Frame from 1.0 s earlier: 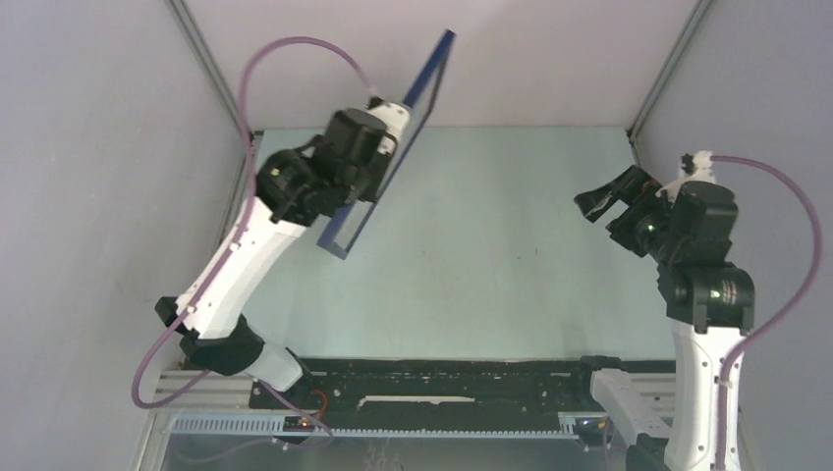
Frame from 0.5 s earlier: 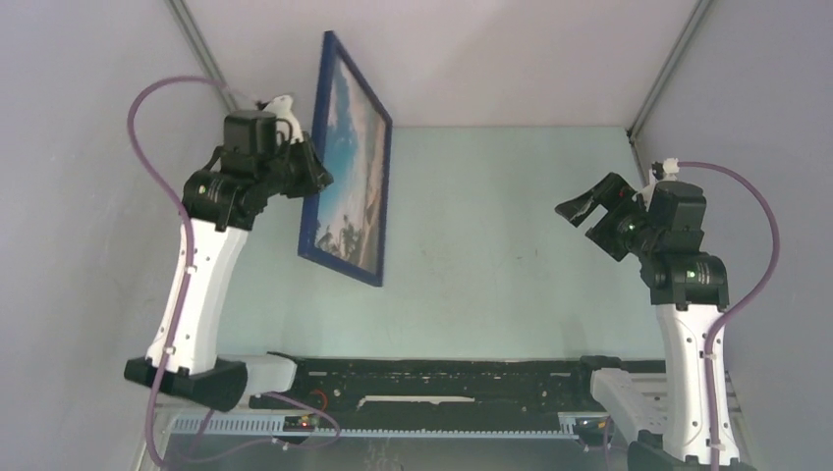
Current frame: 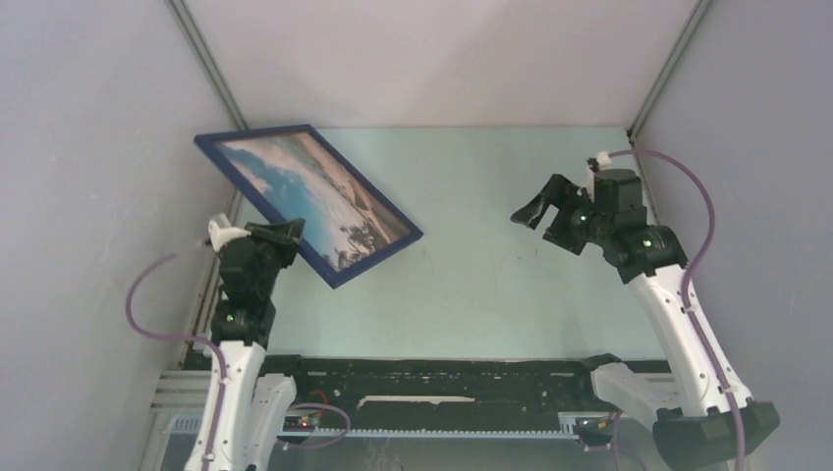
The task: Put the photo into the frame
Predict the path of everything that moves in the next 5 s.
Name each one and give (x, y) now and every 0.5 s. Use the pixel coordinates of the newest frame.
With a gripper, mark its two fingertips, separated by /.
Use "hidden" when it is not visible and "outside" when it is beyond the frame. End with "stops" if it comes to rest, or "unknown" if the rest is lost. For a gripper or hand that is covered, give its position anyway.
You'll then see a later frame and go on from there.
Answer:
blue picture frame with beach photo: (314, 198) (289, 226) (290, 231) (295, 228) (309, 228) (326, 233) (330, 243) (329, 258) (331, 261) (334, 265) (336, 268)
robot's left gripper: (297, 222)/(298, 219) (283, 261)/(282, 258) (286, 262)/(284, 259) (292, 260)/(291, 257) (295, 267)/(286, 245) (233, 283)/(244, 255) (175, 281)/(203, 259) (174, 276)/(205, 256) (188, 266)/(219, 246) (203, 245)/(235, 226) (224, 211)/(260, 198)
robot's right gripper: (514, 218)/(542, 234) (416, 259)/(437, 279) (367, 255)/(372, 280) (356, 239)/(359, 260) (357, 244)/(358, 249) (394, 242)/(396, 247) (390, 258)/(393, 261) (393, 272)/(397, 275) (402, 282)/(417, 290) (432, 274)/(463, 276) (500, 218)/(536, 218)

